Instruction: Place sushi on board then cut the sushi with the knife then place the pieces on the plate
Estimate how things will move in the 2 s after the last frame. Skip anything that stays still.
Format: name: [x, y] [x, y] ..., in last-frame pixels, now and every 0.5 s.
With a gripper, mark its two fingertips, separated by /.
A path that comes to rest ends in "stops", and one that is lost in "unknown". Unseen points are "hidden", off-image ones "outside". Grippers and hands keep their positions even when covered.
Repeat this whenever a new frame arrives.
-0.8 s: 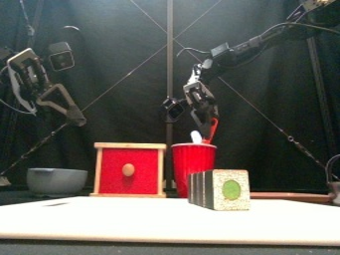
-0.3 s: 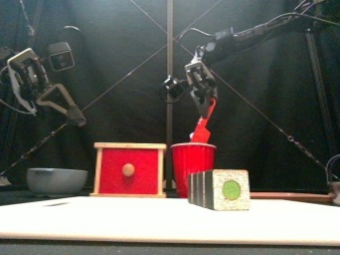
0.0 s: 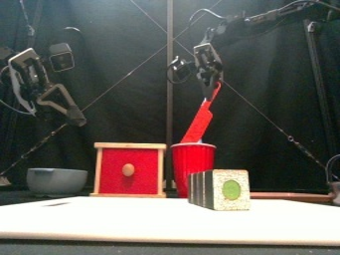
red plastic knife: [200, 119] [194, 83] [212, 76] [222, 85] [221, 105]
robot's left gripper: [75, 113]/[75, 113] [81, 102]/[81, 102] [92, 71]/[92, 71] [110, 55]/[109, 50] [141, 80]/[139, 53]
robot's right gripper: [201, 100]/[202, 103] [207, 65]/[208, 68] [236, 59]/[236, 63] [258, 70]/[255, 74] [258, 83]/[255, 87]

